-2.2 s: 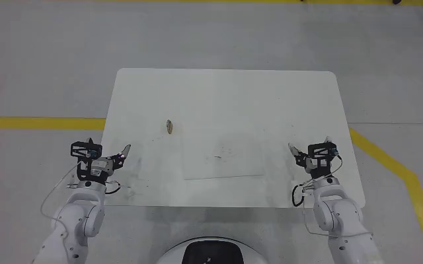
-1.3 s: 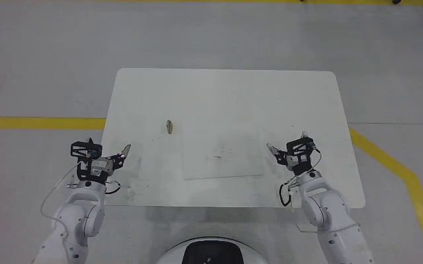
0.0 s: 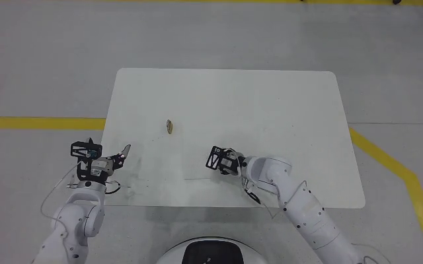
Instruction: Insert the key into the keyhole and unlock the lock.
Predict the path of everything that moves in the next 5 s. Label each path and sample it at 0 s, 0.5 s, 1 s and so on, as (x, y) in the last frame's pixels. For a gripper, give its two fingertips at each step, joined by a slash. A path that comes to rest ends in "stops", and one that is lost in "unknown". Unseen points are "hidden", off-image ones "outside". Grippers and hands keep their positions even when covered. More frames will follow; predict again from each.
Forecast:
small silver key: hidden (224, 143) (224, 145) (222, 146) (221, 145) (219, 144) (219, 129) (211, 132) (204, 136) (201, 139) (200, 141)
white paper sheet: (222, 152) (226, 145) (228, 147) (229, 152) stops
robot's left gripper: (88, 140)/(132, 147) (88, 140)/(132, 147) (88, 140)/(132, 147) (88, 140)/(132, 147) (88, 140)/(132, 147) (91, 139)/(133, 146) (150, 152)/(158, 176) (187, 142)/(192, 161) (196, 140)/(200, 148) (198, 142)/(200, 146) (198, 141)/(198, 141)
robot's right gripper: (211, 164)/(217, 151) (218, 145)/(218, 144) (220, 149)/(220, 149) (220, 149)/(220, 149) (218, 140)/(218, 140) (217, 143)/(217, 143) (222, 124)/(222, 124) (212, 125)/(212, 124) (203, 131)/(203, 131) (201, 133)/(201, 133) (201, 136)/(201, 136)

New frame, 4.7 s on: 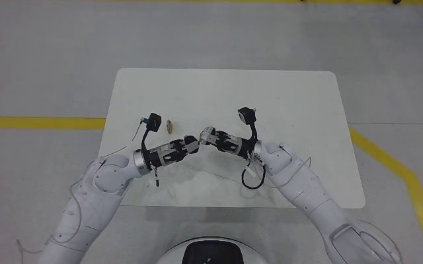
small silver key: (200, 140) (200, 142) (200, 142) (200, 142) (200, 143) (211, 130) stops
robot's left gripper: (199, 143)/(200, 143) (195, 139)/(195, 139) (194, 140)/(194, 140) (196, 142)/(196, 142) (193, 141)/(194, 144) (144, 124)/(162, 144) (151, 125)/(172, 137) (163, 123)/(177, 130) (168, 125)/(169, 125) (170, 125)/(171, 125) (165, 119)/(178, 127)
robot's right gripper: (201, 134)/(201, 134) (201, 140)/(201, 140) (199, 148)/(199, 147) (200, 145)/(200, 145) (200, 144)/(200, 144) (215, 131)/(215, 130) stops

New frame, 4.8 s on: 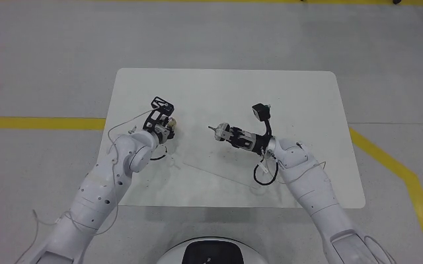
brass padlock: (171, 123) (172, 123) (172, 128) (172, 134) (182, 136) (191, 140) (196, 143) (187, 140) (182, 134) (185, 119) (191, 110)
small silver key: (213, 129) (213, 129) (213, 129) (213, 129) (213, 126) (209, 128) (205, 132) (203, 136) (209, 129) (207, 125) (204, 123)
robot's left gripper: (166, 121)/(176, 126) (168, 119)/(176, 124) (169, 117)/(169, 118) (170, 130)/(170, 130) (182, 133)/(182, 133) (195, 138)/(195, 137) (198, 139)/(198, 139) (191, 134)/(191, 133) (186, 131)/(186, 131) (187, 109)/(187, 109) (193, 103)/(193, 103)
robot's right gripper: (215, 131)/(215, 130) (215, 131)/(215, 130) (215, 131)/(215, 130) (215, 131)/(215, 130) (214, 129)/(214, 128) (209, 129)/(209, 129) (206, 132)/(206, 132) (206, 135)/(206, 135) (211, 132)/(211, 132) (210, 125)/(210, 125) (204, 125)/(204, 125)

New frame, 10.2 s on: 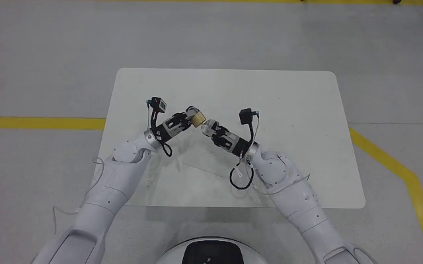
brass padlock: (196, 117) (196, 117) (194, 116) (195, 117) (196, 119) (197, 119) (188, 117) (178, 119) (182, 123) stops
small silver key: (202, 125) (202, 125) (201, 125) (201, 126) (202, 127) (202, 127) (195, 123) (182, 123) (186, 127) stops
robot's left gripper: (199, 110)/(199, 110) (198, 109)/(198, 109) (196, 108)/(196, 108) (197, 110)/(197, 110) (200, 112)/(200, 112) (199, 112)/(198, 112) (191, 110)/(191, 110) (184, 114)/(184, 114) (189, 119)/(189, 118) (188, 118)/(188, 118) (186, 115)/(186, 115)
robot's right gripper: (201, 127)/(203, 125) (202, 127)/(204, 124) (203, 127)/(203, 127) (203, 127)/(203, 127) (203, 126)/(203, 126) (203, 128)/(210, 123) (206, 130)/(212, 125) (199, 135)/(198, 131) (184, 130)/(184, 130) (187, 126)/(187, 126) (190, 134)/(192, 126)

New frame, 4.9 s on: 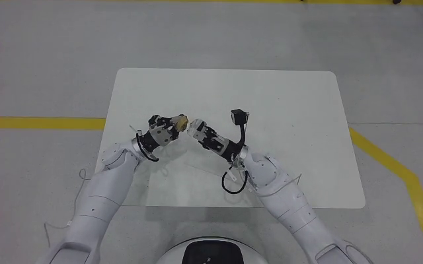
robot's left gripper: (187, 117)/(186, 117) (180, 111)/(180, 110) (182, 112)/(182, 112) (182, 112)/(182, 111) (182, 111)/(182, 111) (186, 114)/(185, 113) (179, 110)/(179, 110) (178, 109)/(178, 109) (182, 110)/(181, 110) stops
robot's right gripper: (190, 131)/(191, 125) (198, 130)/(197, 129) (188, 126)/(187, 129) (188, 123)/(187, 127) (187, 124)/(187, 124) (191, 120)/(191, 120) (202, 115)/(202, 116) (215, 108)/(199, 128) (205, 114)/(194, 134) (193, 123)/(190, 129) (192, 124)/(192, 125)

